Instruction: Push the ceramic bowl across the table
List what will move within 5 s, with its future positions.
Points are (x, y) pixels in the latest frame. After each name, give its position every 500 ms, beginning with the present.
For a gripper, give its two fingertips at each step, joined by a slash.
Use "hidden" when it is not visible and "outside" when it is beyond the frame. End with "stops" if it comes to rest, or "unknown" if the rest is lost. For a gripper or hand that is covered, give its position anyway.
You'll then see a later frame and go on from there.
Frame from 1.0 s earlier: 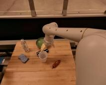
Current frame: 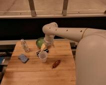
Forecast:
robot's right gripper: (42, 52)/(53, 47) (42, 52)/(53, 47) (44, 51)/(55, 47) (53, 48)/(64, 46) (53, 45)/(64, 44) (51, 43)/(61, 41) (53, 43)/(60, 41) (56, 42)/(57, 42) (53, 39)/(54, 39) (52, 40)/(53, 40) (52, 41)/(53, 41)

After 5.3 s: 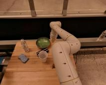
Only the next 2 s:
green ceramic bowl: (43, 43) (43, 43) (41, 43) (38, 42) (36, 42)
robot's right gripper: (52, 42)/(53, 42) (52, 44)/(52, 44) (50, 45)/(50, 45) (45, 45)/(46, 45) (44, 44)/(45, 44)

